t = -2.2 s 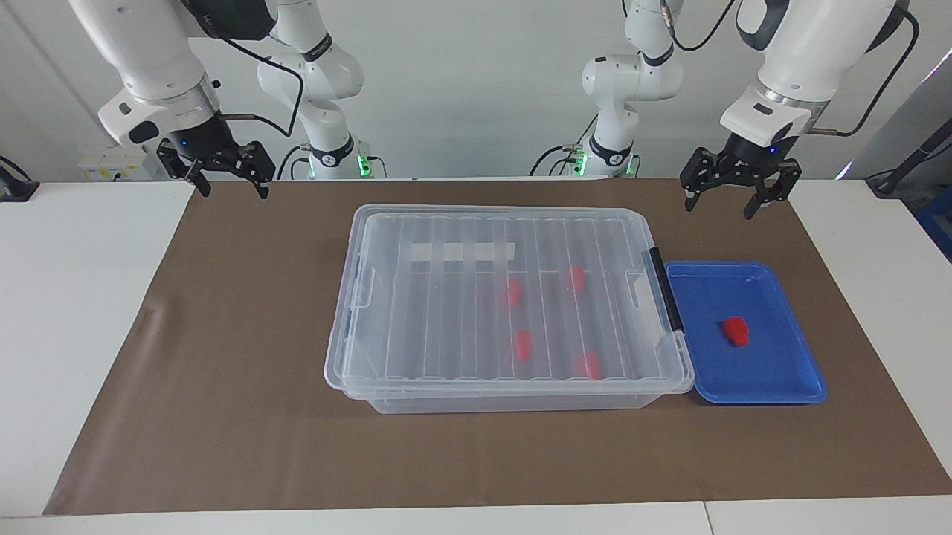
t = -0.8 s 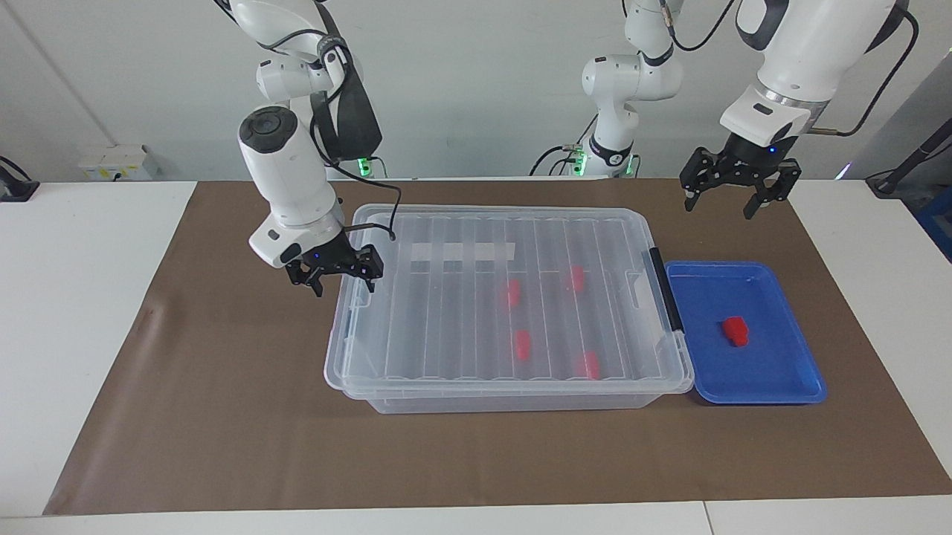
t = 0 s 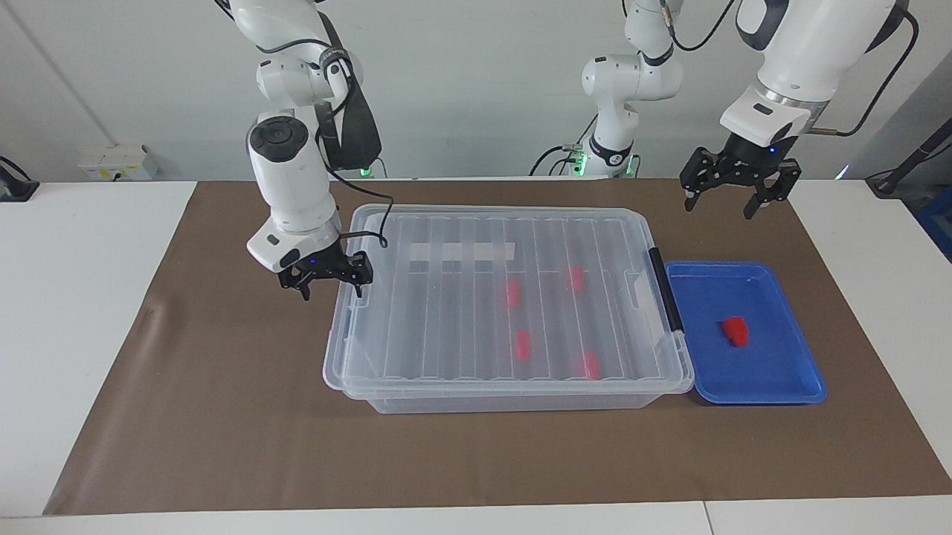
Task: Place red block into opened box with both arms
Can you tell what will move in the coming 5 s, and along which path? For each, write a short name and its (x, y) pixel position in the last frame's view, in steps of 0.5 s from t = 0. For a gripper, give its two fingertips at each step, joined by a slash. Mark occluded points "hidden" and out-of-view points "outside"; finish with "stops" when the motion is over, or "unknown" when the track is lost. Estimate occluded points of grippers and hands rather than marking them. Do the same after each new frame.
clear plastic lid: (504, 297) (482, 298) (460, 298) (438, 297) (424, 297) (411, 297) (400, 297) (393, 297) stops
robot's left gripper: (693, 207)/(748, 213) (693, 207)/(748, 213) (693, 207)/(747, 213) (721, 207)/(775, 210) (736, 239)/(785, 238) (720, 283)/(763, 280) (722, 320)/(762, 316) (731, 324)/(771, 321) (725, 329)/(764, 326) (723, 330)/(758, 328) (732, 333)/(747, 332)
robot's right gripper: (308, 296)/(357, 294) (280, 298)/(330, 298) (257, 295)/(307, 298) (235, 290)/(287, 294) (221, 289)/(273, 294) (207, 286)/(261, 292) (197, 284)/(251, 291) (189, 283)/(244, 290) (188, 280)/(243, 288) (202, 253)/(258, 259) (204, 198)/(258, 206)

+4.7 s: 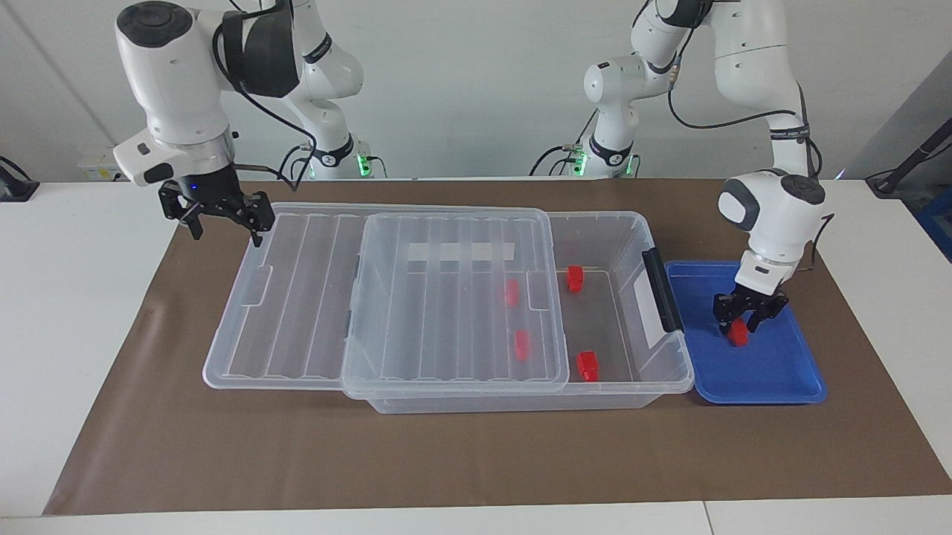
red block: (738, 331) (737, 330) (752, 298) (693, 282) (647, 293) (622, 310) (614, 332) (608, 345) stops
robot's left gripper: (727, 332)/(753, 330) (731, 333)/(746, 331) (748, 297)/(764, 295) (690, 277)/(704, 272) (629, 291)/(643, 285) (609, 308)/(624, 304) (605, 333)/(620, 329) (602, 346)/(616, 342) (601, 345)/(615, 341) (597, 346)/(618, 340) (591, 347)/(626, 331)
robot's right gripper: (200, 234)/(255, 241) (199, 192)/(251, 200) (199, 193)/(252, 201) (198, 193)/(251, 201) (196, 193)/(249, 200) (193, 193)/(246, 201) stops

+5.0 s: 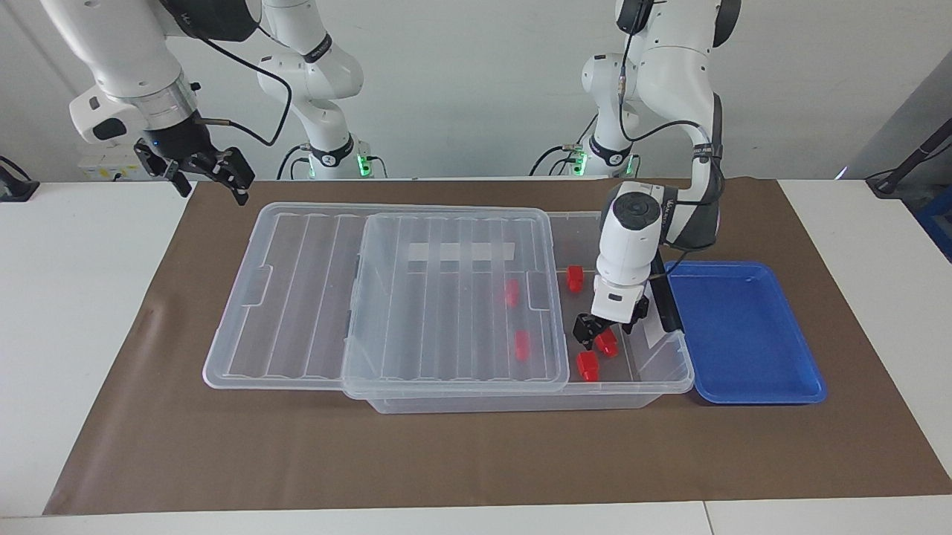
clear plastic lid: (391, 297) (391, 297) (391, 297) (391, 297) (391, 297) (392, 297) (403, 297) (441, 297) (471, 297) (491, 297) (504, 297)
robot's left gripper: (590, 347)/(626, 332) (602, 333)/(631, 311) (620, 308)/(643, 282) (701, 266)/(737, 245) (753, 248)/(802, 240) (751, 239)/(801, 237) (746, 228)/(797, 228) (736, 229)/(787, 230) (719, 228)/(771, 231) stops
robot's right gripper: (189, 192)/(242, 201) (188, 192)/(242, 201) (189, 192)/(242, 201) (197, 203)/(241, 206) (208, 254)/(209, 254) (210, 307)/(211, 306) (231, 314)/(231, 314) (274, 315)/(274, 314) (302, 313)/(303, 313) (324, 311)/(324, 310) (336, 309)/(336, 309)

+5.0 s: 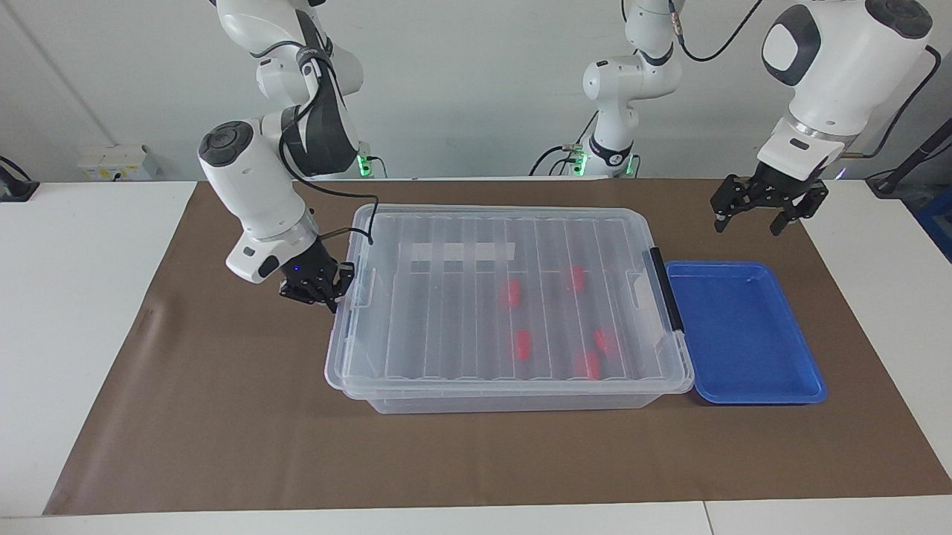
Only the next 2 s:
robot's right gripper: (336, 309)/(337, 309) (315, 313)/(338, 307) (251, 292)/(305, 284) (204, 235)/(260, 234) (187, 193)/(242, 196)

